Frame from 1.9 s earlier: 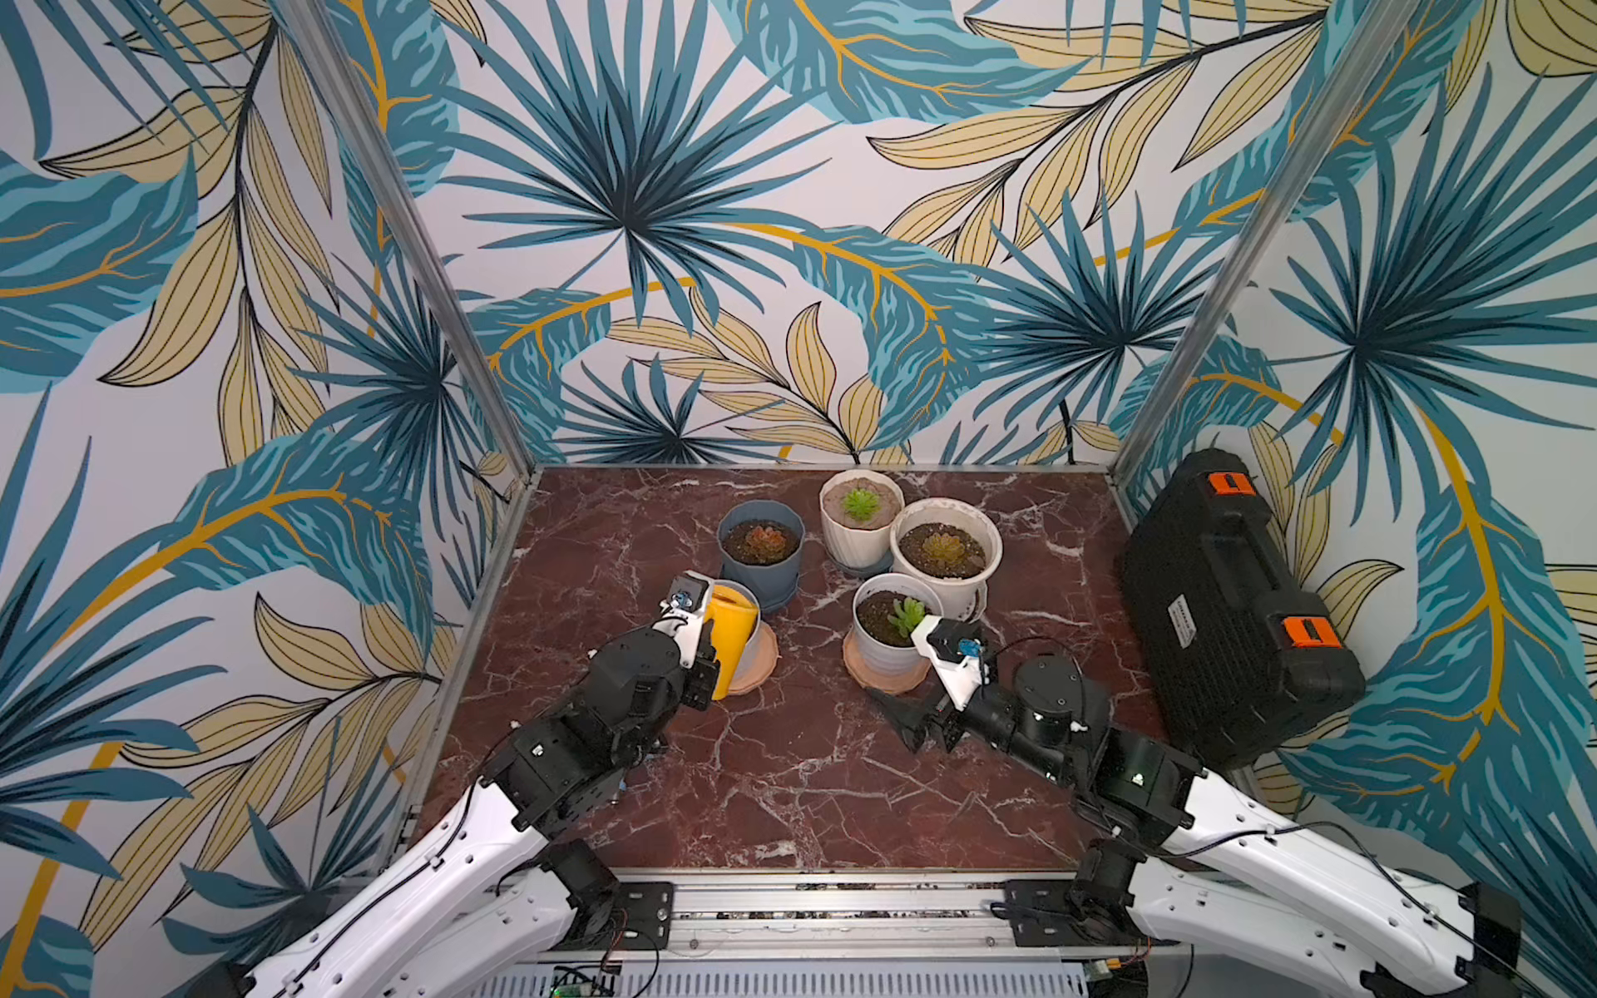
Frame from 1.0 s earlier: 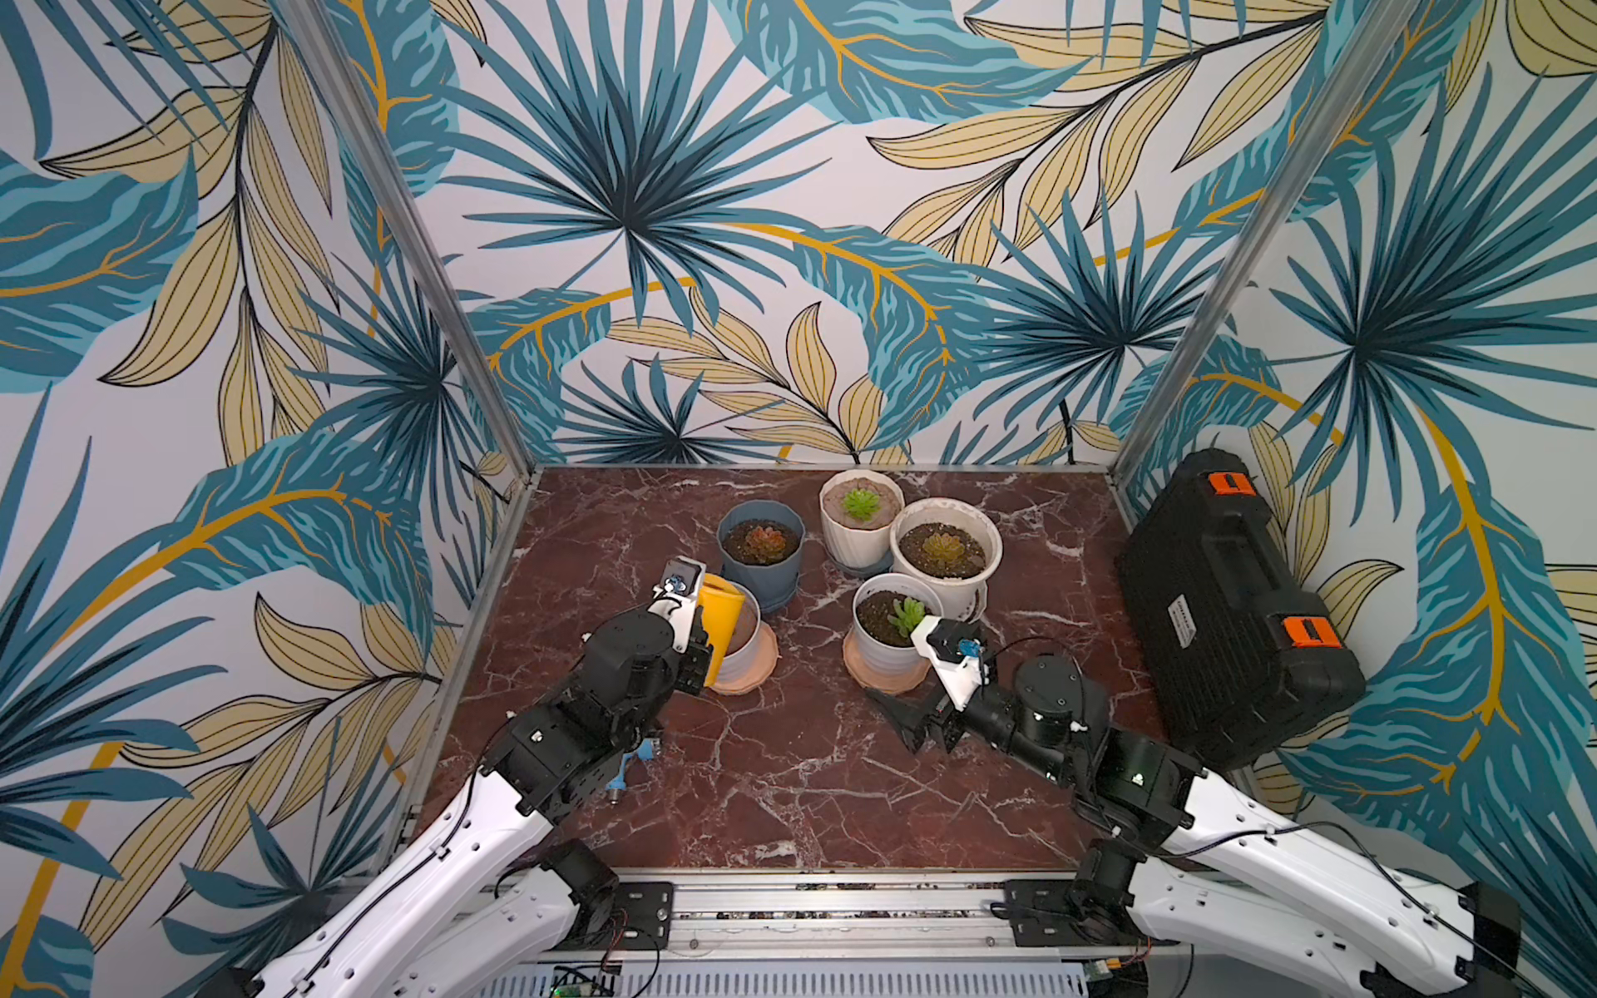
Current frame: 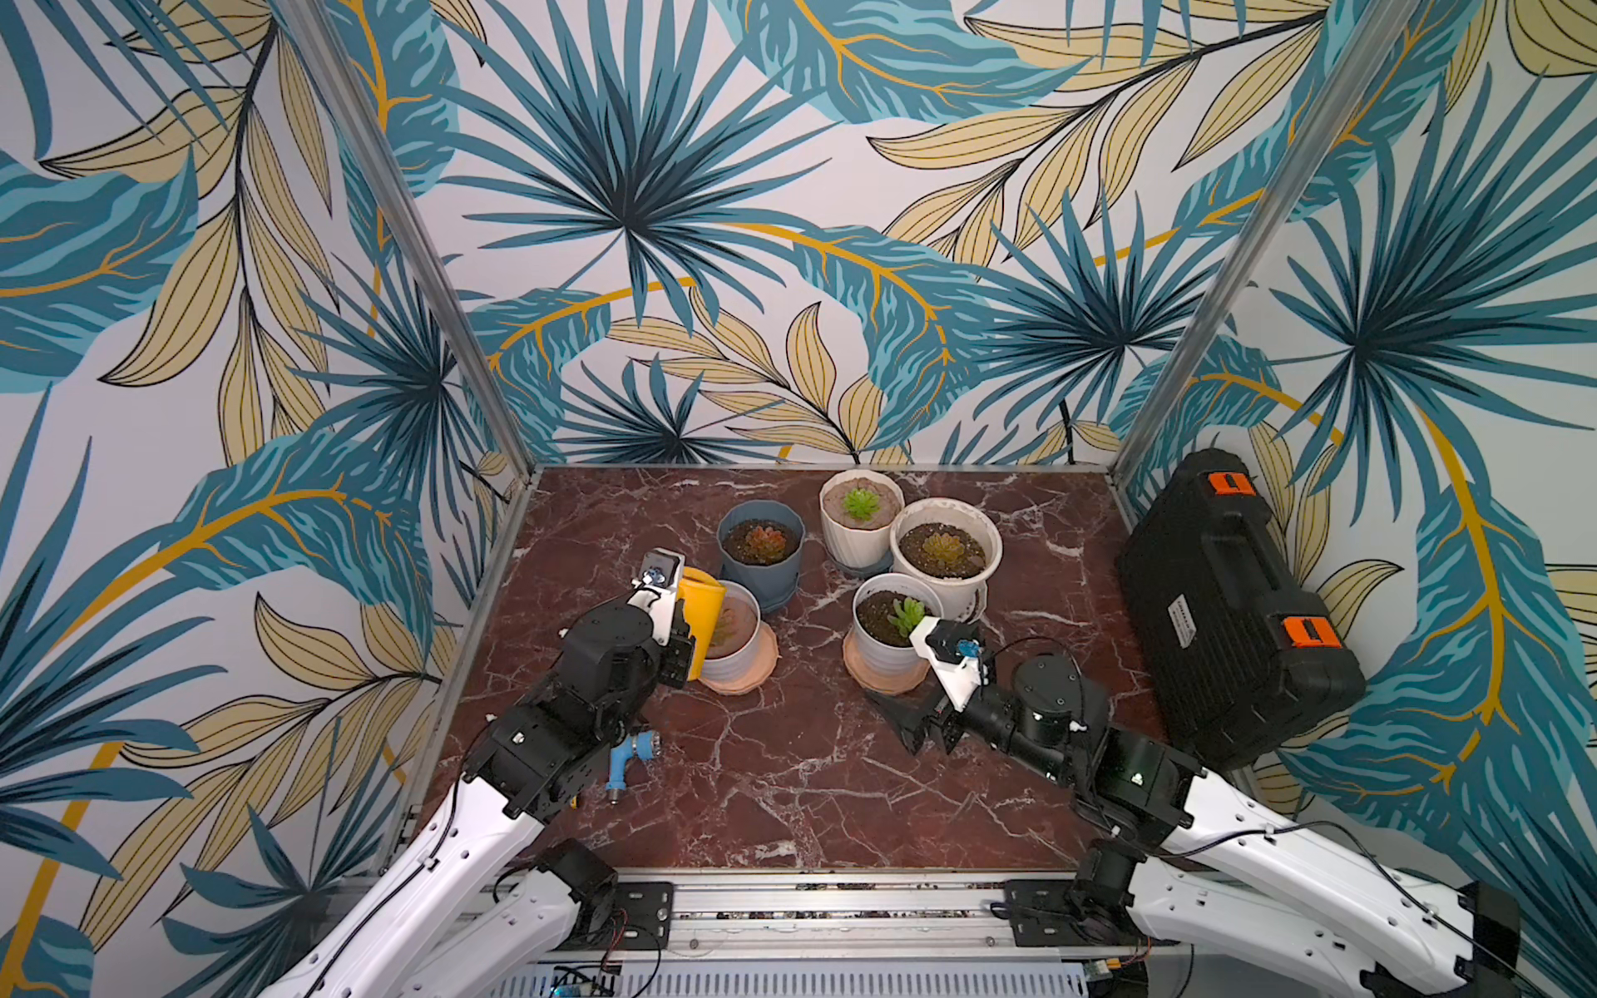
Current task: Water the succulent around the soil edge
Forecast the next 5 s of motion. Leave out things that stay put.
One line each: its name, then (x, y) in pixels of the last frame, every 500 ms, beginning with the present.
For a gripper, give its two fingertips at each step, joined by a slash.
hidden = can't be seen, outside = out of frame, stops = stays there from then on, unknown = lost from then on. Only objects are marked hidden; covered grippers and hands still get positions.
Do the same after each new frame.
yellow watering can: (694, 621) (684, 634) (677, 645) (671, 656) (669, 668) (680, 644) (714, 523) (718, 519) (722, 516) (727, 517) (739, 519)
robot's left gripper: (666, 600)/(678, 604) (656, 613)/(668, 616) (650, 623)/(662, 626) (638, 633)/(650, 636) (640, 644)/(652, 648) (647, 650)/(659, 655) (653, 654)/(665, 659) (667, 646)/(679, 651) (673, 645)/(684, 650) (692, 630)/(703, 635) (698, 613)/(709, 618)

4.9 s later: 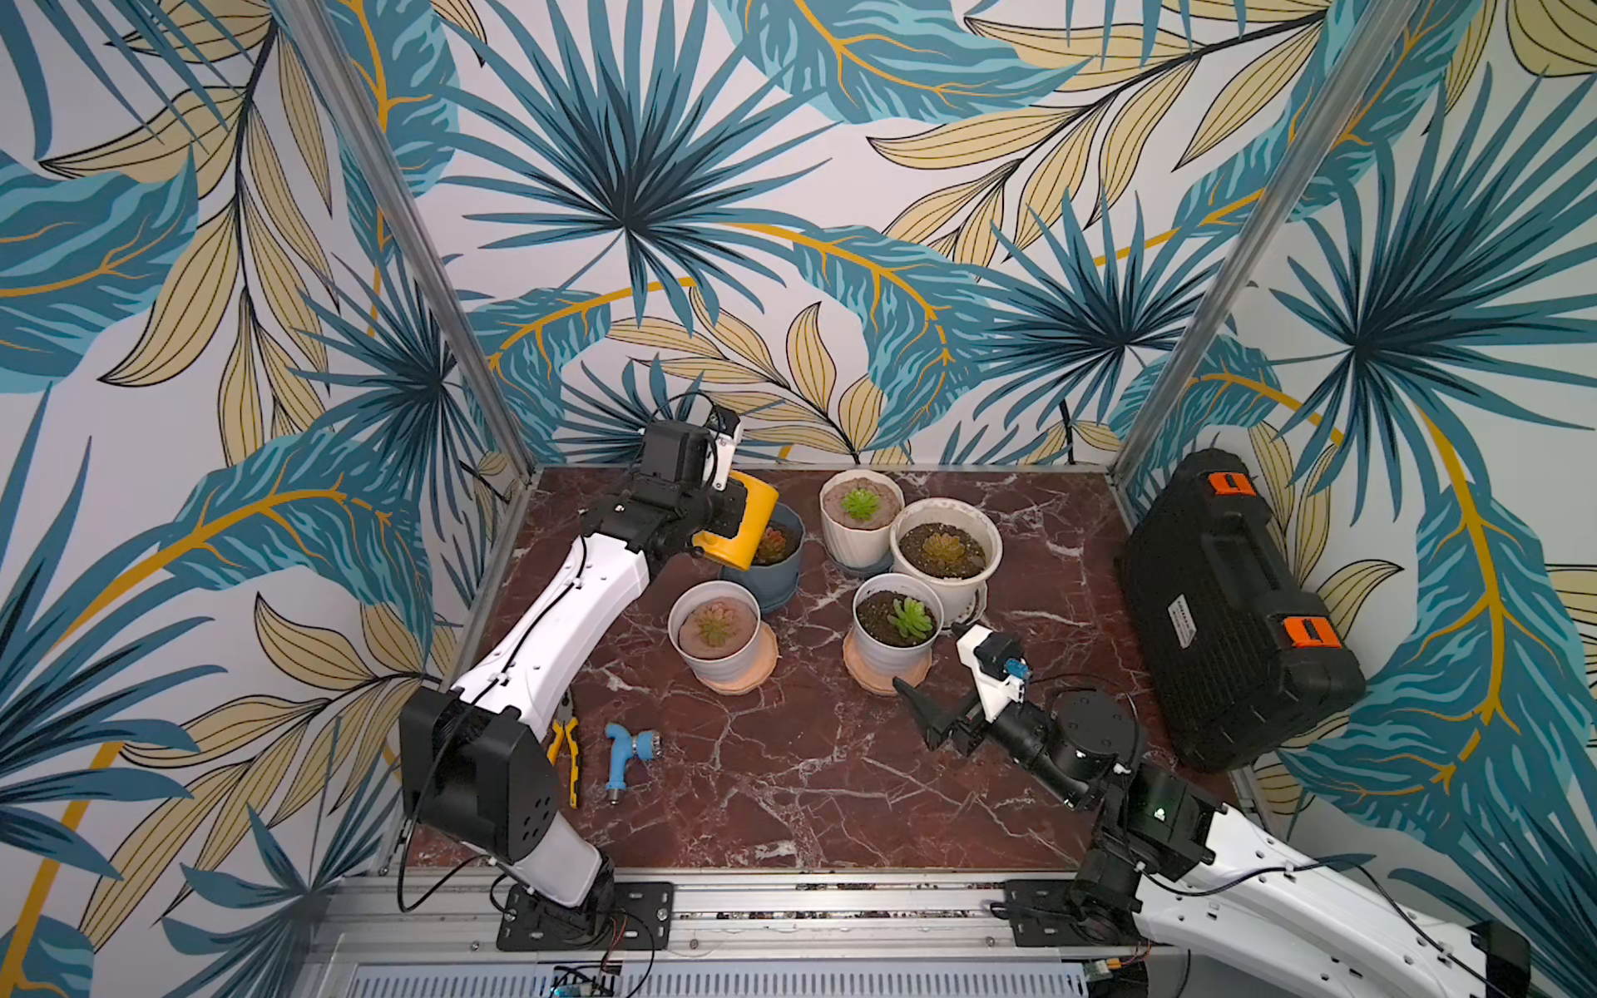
robot's left gripper: (695, 618)/(706, 623) (701, 600)/(713, 605) (689, 589)/(701, 594) (687, 586)/(699, 591) (650, 533)/(663, 536) (680, 531)/(693, 534) (683, 527)/(695, 530) (694, 519)/(705, 522) (696, 506)/(706, 509) (708, 486)/(719, 490) (710, 487)/(720, 490)
robot's right gripper: (862, 694)/(908, 635) (862, 694)/(908, 635) (862, 694)/(908, 635) (862, 694)/(908, 635) (874, 691)/(923, 632) (903, 681)/(958, 627) stops

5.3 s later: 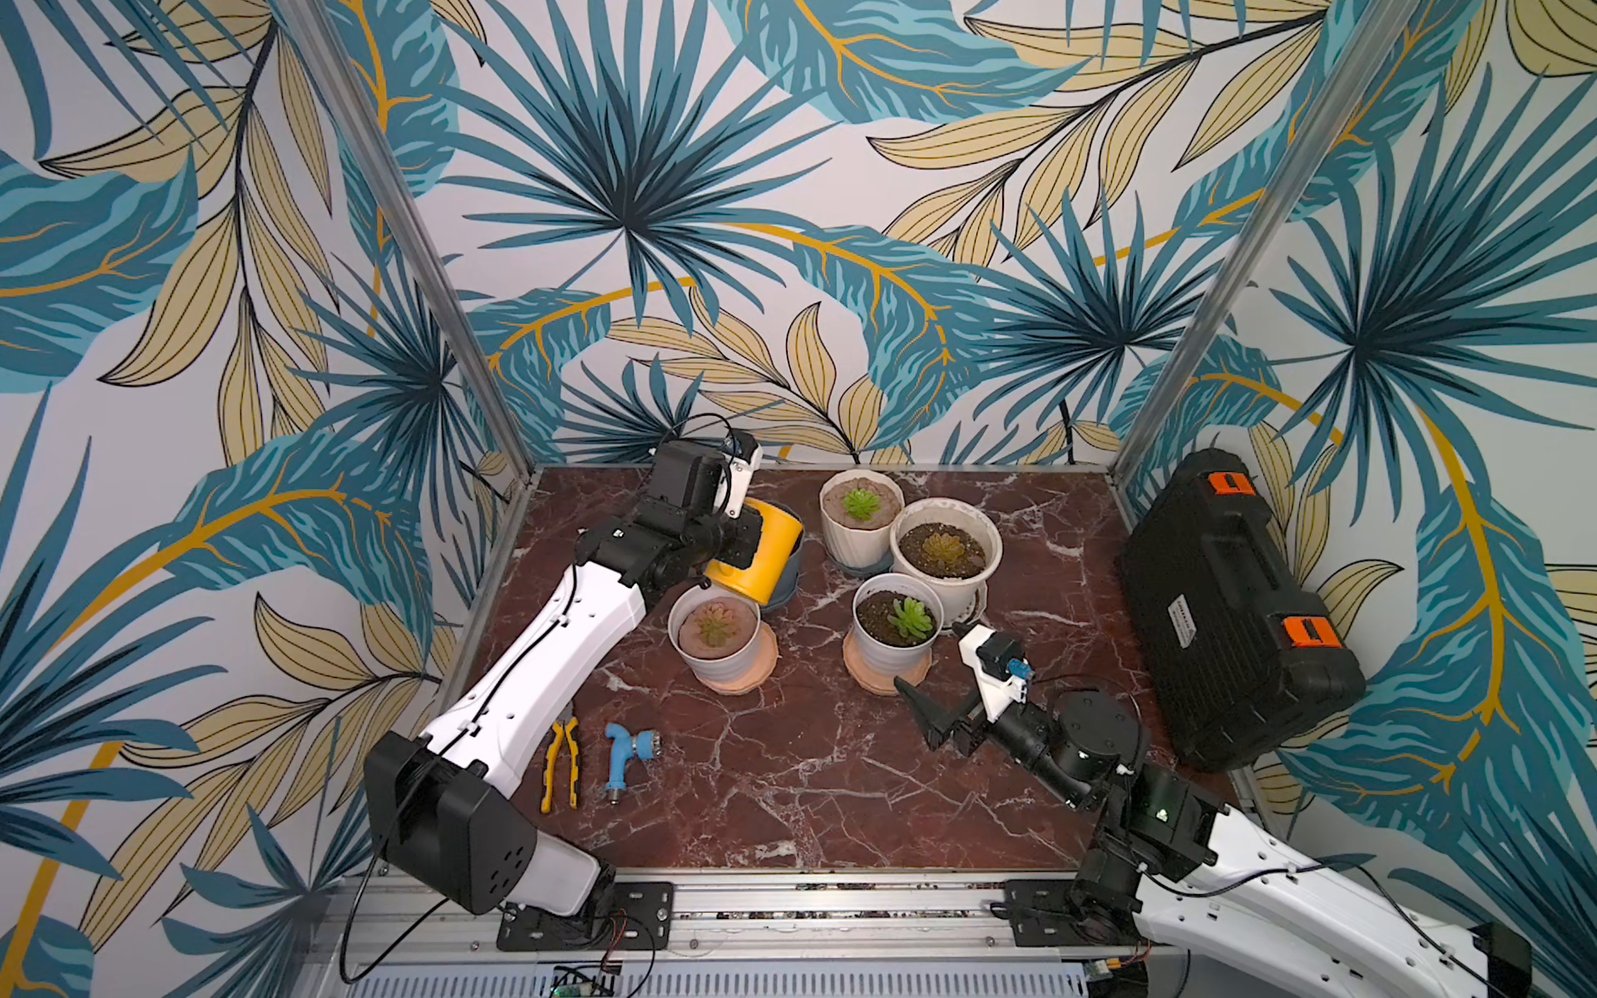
yellow watering can: (756, 549) (752, 552) (747, 555) (739, 555) (728, 552) (723, 554) (721, 554) (715, 552) (710, 549) stops
robot's left gripper: (713, 478)/(724, 481) (729, 488)/(739, 491) (742, 487)/(752, 491) (752, 490)/(762, 494) (752, 479)/(762, 483) (753, 488)/(763, 491) (755, 494)/(765, 498) (756, 499)/(766, 503) (747, 517)/(757, 520) (743, 520)/(753, 524) (732, 524)/(742, 528)

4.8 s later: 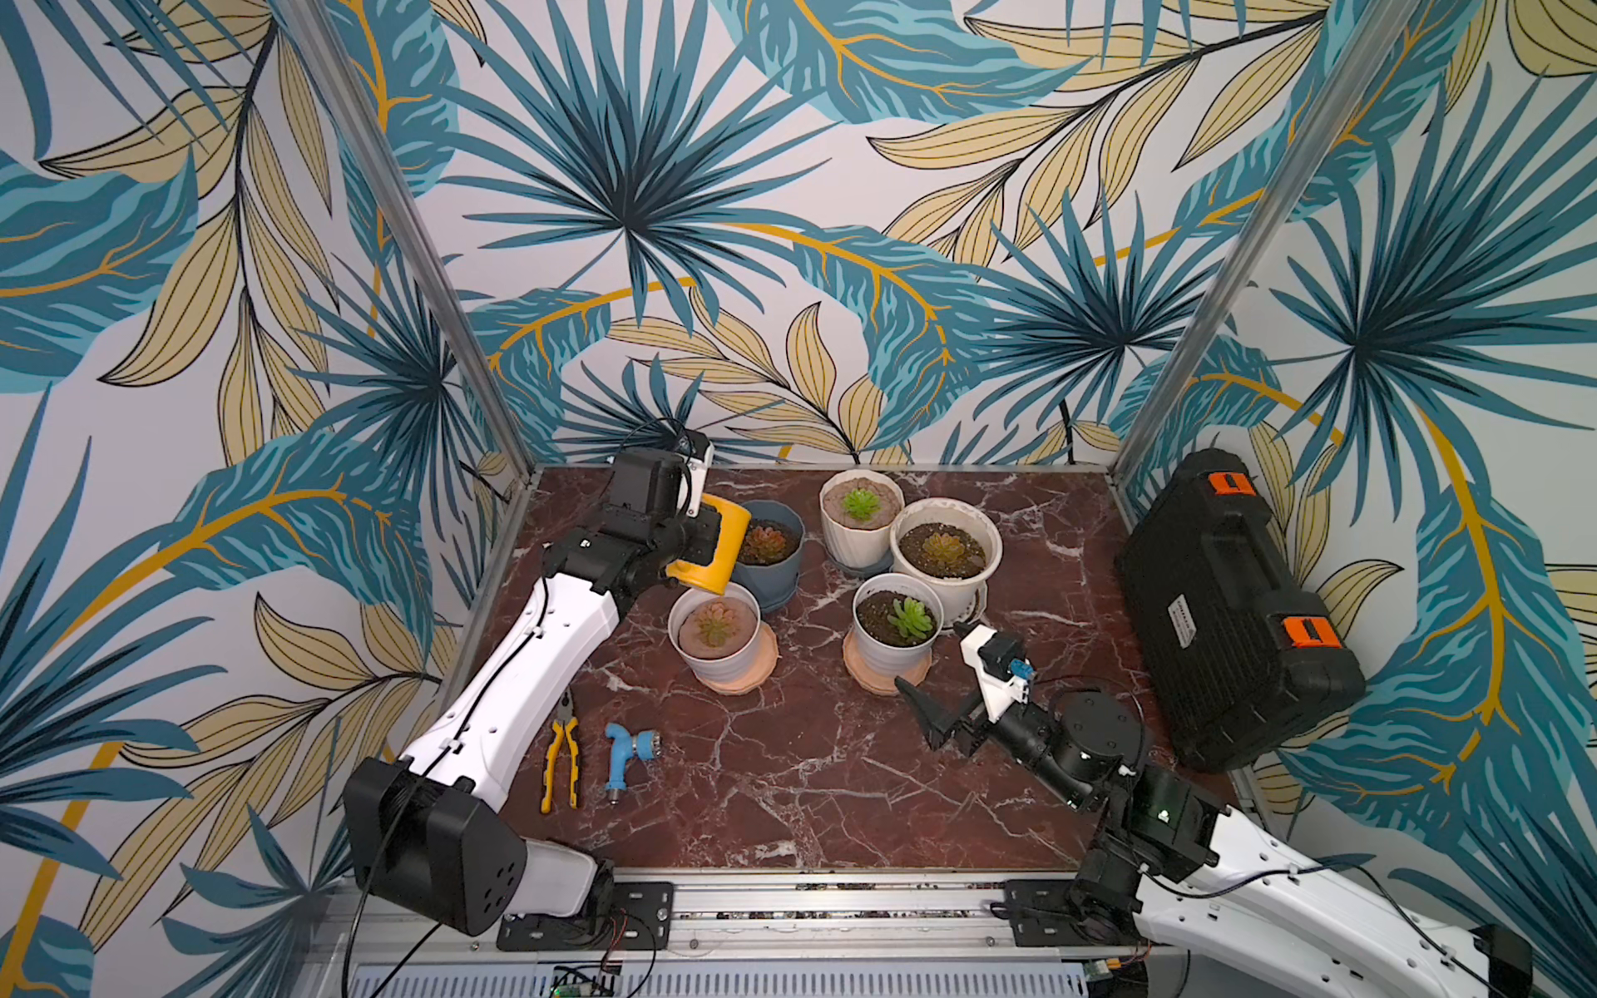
yellow watering can: (709, 541) (712, 533) (714, 526) (715, 516) (704, 501) (674, 492) (660, 527) (656, 540) stops
robot's left gripper: (736, 524)/(746, 528) (717, 519)/(727, 522) (710, 522)/(721, 525) (706, 521)/(717, 524) (695, 517)/(705, 520) (697, 509)/(708, 512) (701, 496)/(711, 499) (704, 489)/(714, 492) (658, 470)/(670, 473) (605, 506)/(616, 504) (639, 527)/(648, 525)

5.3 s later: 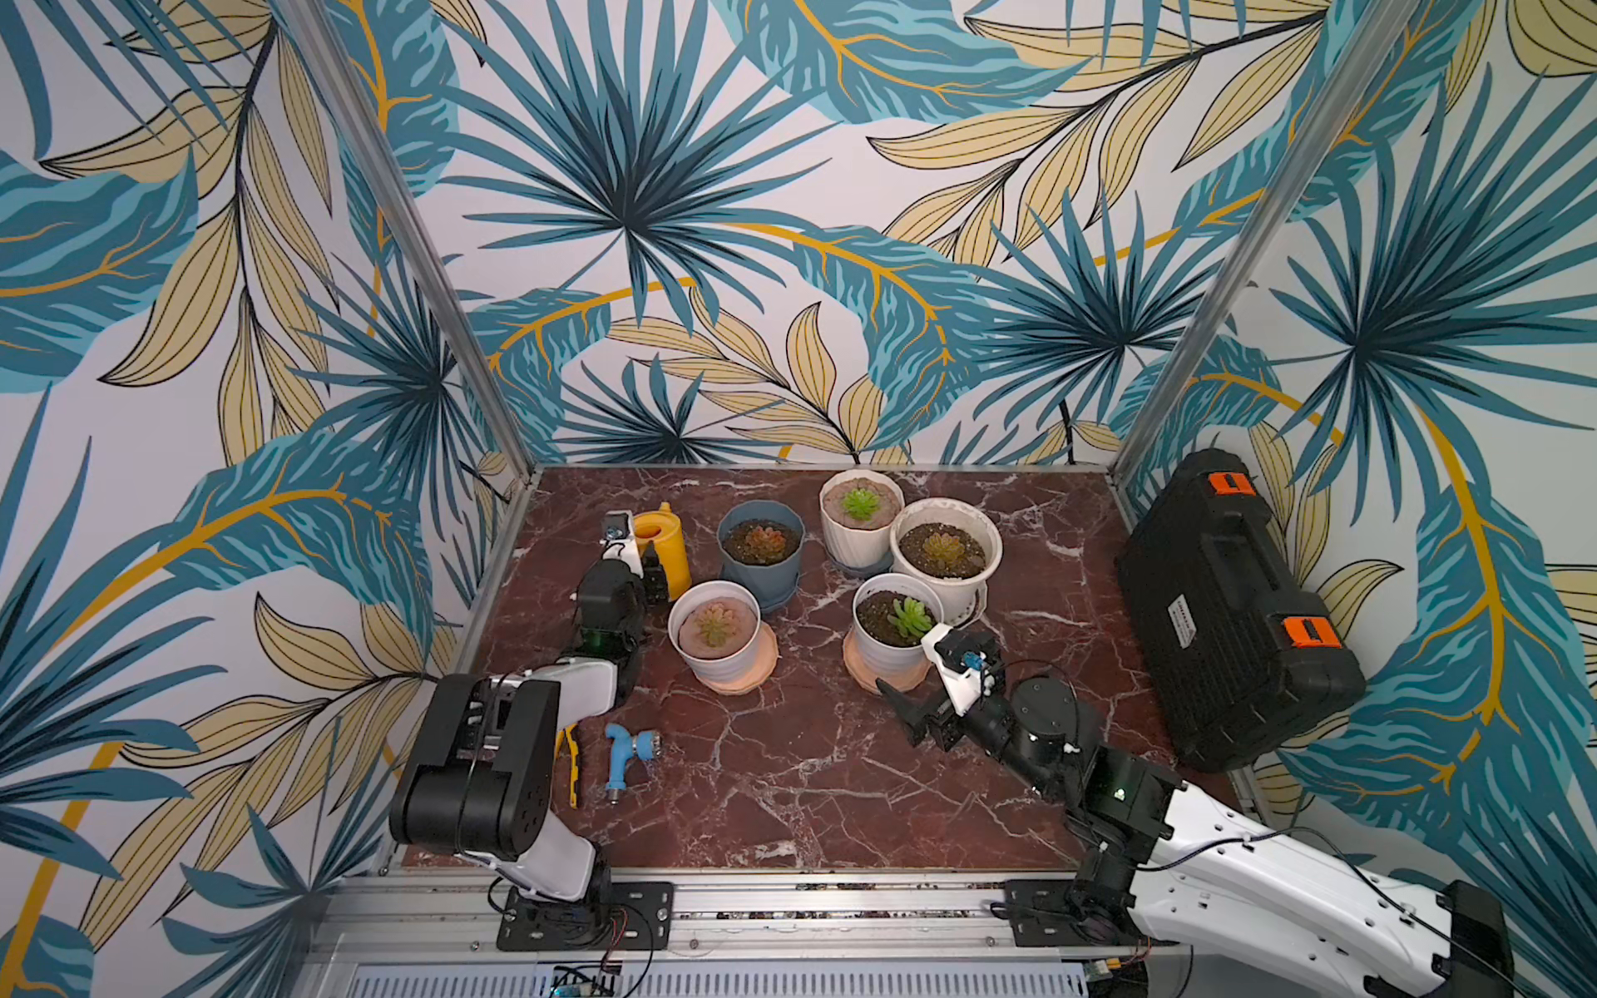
robot's left gripper: (638, 532)/(653, 531) (628, 545)/(651, 544) (622, 546)/(648, 544) (599, 549)/(651, 543) (530, 576)/(590, 551) (519, 583)/(584, 558) (540, 618)/(601, 596) (573, 604)/(637, 595) (593, 594)/(654, 592) (608, 591)/(669, 596) (609, 592)/(669, 597)
robot's right gripper: (882, 681)/(937, 631) (881, 681)/(937, 631) (879, 681)/(935, 631) (880, 678)/(937, 630) (882, 674)/(941, 629) (884, 673)/(942, 628) (881, 672)/(940, 627) (880, 668)/(939, 625) (882, 664)/(943, 623) (999, 621)/(1074, 620) (1012, 612)/(1078, 609)

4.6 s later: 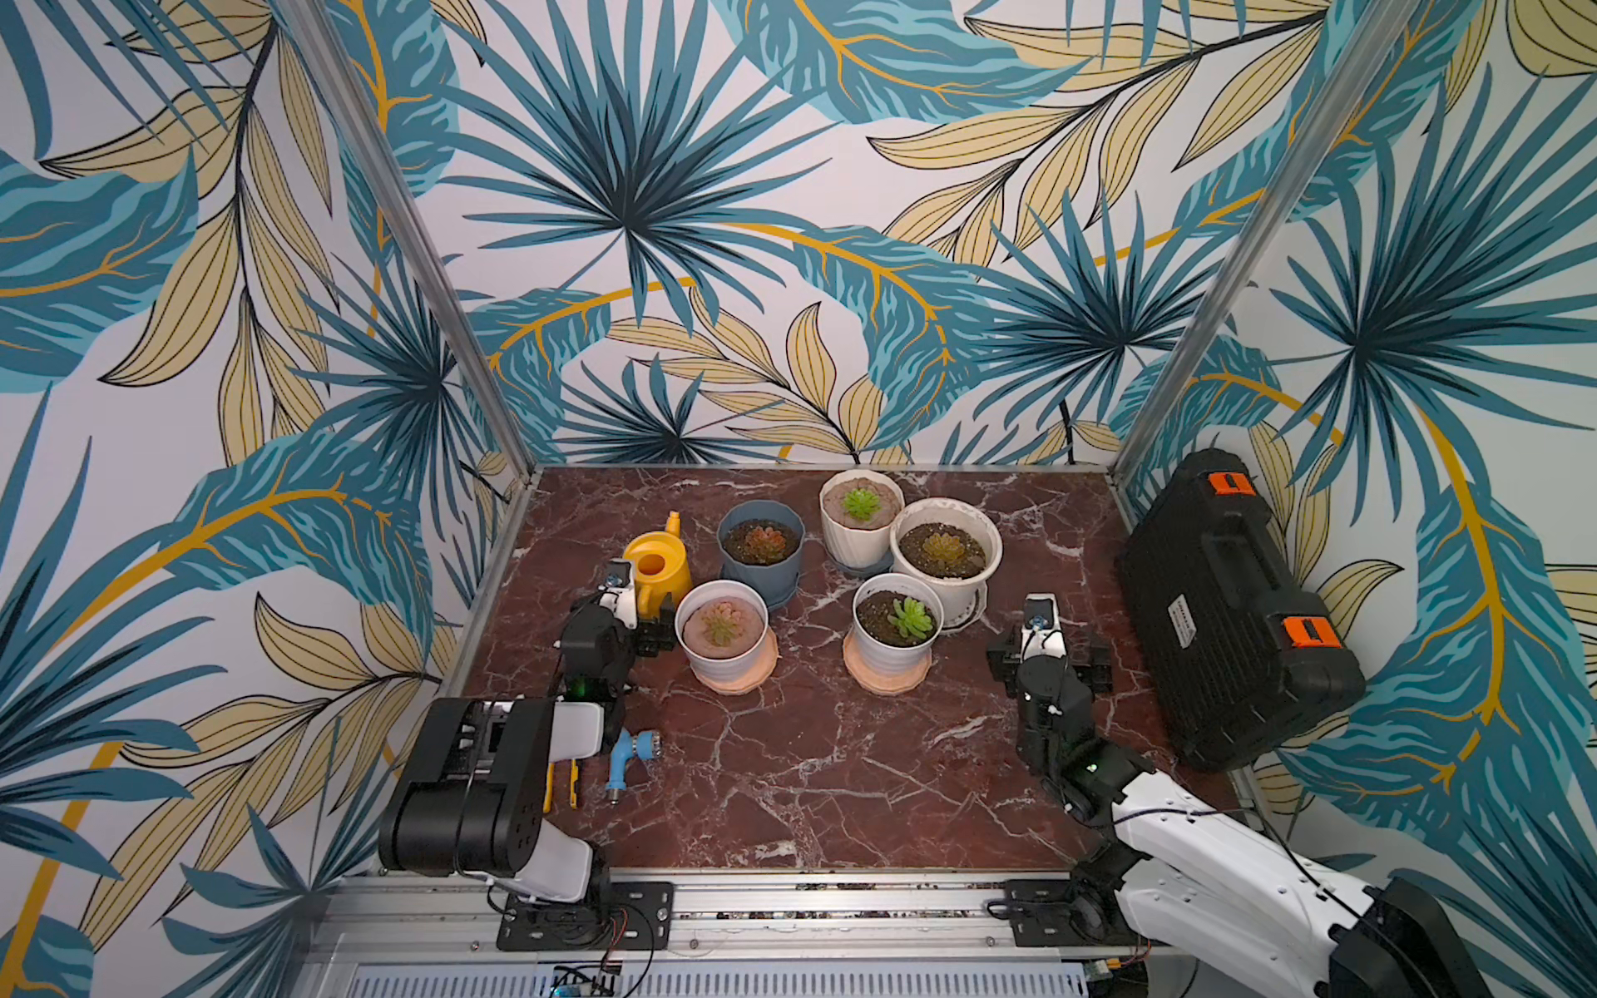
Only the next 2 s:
robot's right gripper: (1013, 628)/(1087, 629) (1013, 600)/(1079, 597) (993, 596)/(1055, 590) stops

